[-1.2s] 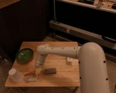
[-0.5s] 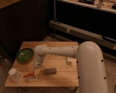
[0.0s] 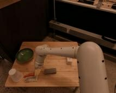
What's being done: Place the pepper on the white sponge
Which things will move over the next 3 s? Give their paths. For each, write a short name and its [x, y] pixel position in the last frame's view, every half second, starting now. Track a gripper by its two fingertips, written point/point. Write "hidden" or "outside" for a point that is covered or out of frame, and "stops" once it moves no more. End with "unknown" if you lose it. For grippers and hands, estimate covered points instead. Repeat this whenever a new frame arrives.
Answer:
red chili pepper: [30, 75] [31, 75] [31, 75] [31, 75] [32, 75] [32, 76] [33, 78]
robot's right gripper: [35, 75]/[34, 72] [35, 76]/[34, 72] [35, 75]/[35, 72] [36, 75]/[35, 72] [36, 75]/[35, 72] [36, 77]/[35, 71] [37, 77]/[35, 71]

